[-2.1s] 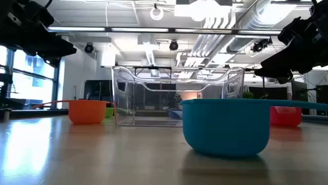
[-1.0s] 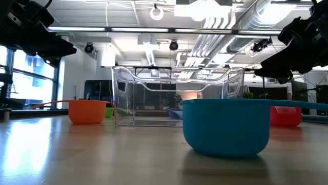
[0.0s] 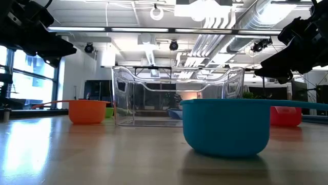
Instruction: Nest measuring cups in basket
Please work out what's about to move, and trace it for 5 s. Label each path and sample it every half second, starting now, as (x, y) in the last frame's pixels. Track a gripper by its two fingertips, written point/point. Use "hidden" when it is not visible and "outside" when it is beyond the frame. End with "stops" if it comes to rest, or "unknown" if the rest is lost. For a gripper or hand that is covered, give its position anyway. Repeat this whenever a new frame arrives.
robot's left gripper: (75, 51)/(72, 48) (76, 51)/(73, 48) (76, 51)/(73, 48) (76, 51)/(73, 47) (79, 53)/(77, 49) stops
robot's right gripper: (261, 65)/(255, 74) (261, 65)/(255, 74) (261, 65)/(255, 74) (261, 66)/(255, 73) (260, 64)/(255, 74) (252, 47)/(249, 59) (255, 7)/(250, 23) outside/(250, 6) (249, 11)/(255, 22) (280, 54)/(294, 57) (285, 81)/(300, 82)

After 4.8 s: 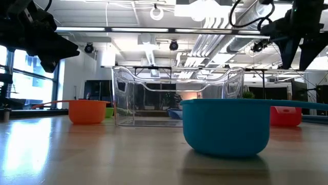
red measuring cup: (285, 116) (285, 116) (285, 116) (285, 116) (273, 96) (258, 71) (243, 46) (205, 25) (160, 5) (128, 9) (113, 32)
robot's right gripper: (285, 71)/(301, 73) (289, 96)/(306, 96) (288, 108)/(305, 107) (290, 117)/(305, 116) (297, 116)/(298, 116) (287, 90)/(287, 90) (257, 51)/(257, 51) (197, 9)/(197, 9) (160, 2)/(160, 2) (138, 25)/(138, 25) (131, 55)/(131, 55)

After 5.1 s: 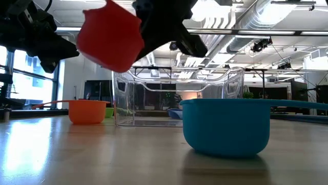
red measuring cup: (110, 38) (119, 75) (122, 97) (120, 95) (113, 104) (109, 110) (106, 117) stops
robot's left gripper: (79, 53)/(77, 49) (79, 53)/(77, 49) (79, 52)/(78, 48) (79, 52)/(77, 48) (79, 53)/(77, 48) (79, 53)/(77, 49) (79, 53)/(77, 49) (79, 53)/(77, 48) (78, 43)/(76, 38) (80, 19)/(78, 14) (83, 39)/(84, 35)
robot's right gripper: (129, 61)/(129, 61) (141, 86)/(141, 86) (140, 106)/(140, 106) (142, 106)/(142, 106) (140, 113)/(140, 113) (137, 120)/(139, 120) (129, 116)/(144, 123) (131, 91)/(147, 100) (124, 43)/(136, 54) outside/(126, 11) outside

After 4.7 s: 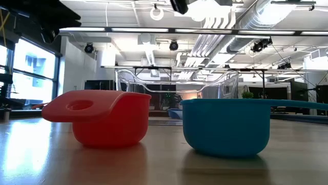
orange measuring cup: (85, 112) (85, 112) (85, 112) (85, 112) (85, 112) (85, 112) (85, 112) (85, 112) (82, 96) (61, 50) (36, 13)
robot's left gripper: (81, 26)/(81, 21) (84, 50)/(86, 47) (85, 75)/(89, 73) (84, 88)/(87, 86) (81, 90)/(84, 88) (79, 92)/(83, 90) (79, 103)/(83, 101) (77, 109)/(80, 108) (78, 98)/(78, 98) (55, 57)/(55, 57) (15, 17)/(15, 16)
robot's right gripper: outside outside outside outside outside outside outside outside outside outside outside/(191, 0)

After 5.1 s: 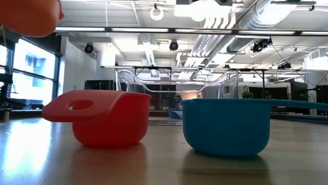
orange measuring cup: (28, 11) (3, 22) (2, 25) (2, 31) (1, 46) hidden hidden hidden hidden hidden hidden
robot's left gripper: (3, 14)/(3, 14) outside outside outside outside outside outside outside outside outside outside
robot's right gripper: outside/(191, 0) outside/(195, 4) (194, 2)/(198, 7) (197, 5)/(201, 10) stops

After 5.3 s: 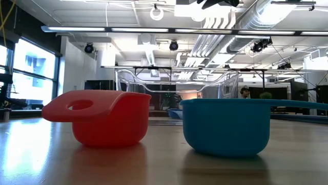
orange measuring cup: hidden hidden hidden hidden (4, 90) (14, 97) (16, 99) (16, 99) (16, 99) (19, 99) (27, 99)
dark purple measuring cup: hidden hidden hidden hidden (4, 109) (13, 112) (15, 112) (15, 112) (15, 112) (17, 112) (19, 112)
robot's left gripper: outside outside outside outside outside outside outside outside outside outside/(7, 111) outside/(5, 114)
robot's right gripper: (197, 4)/(201, 9) outside/(200, 3) outside outside outside/(80, 19) (69, 43)/(81, 55) (73, 50)/(84, 62) (88, 68)/(99, 78) (88, 87)/(99, 96) (85, 92)/(98, 101) (83, 95)/(95, 104)

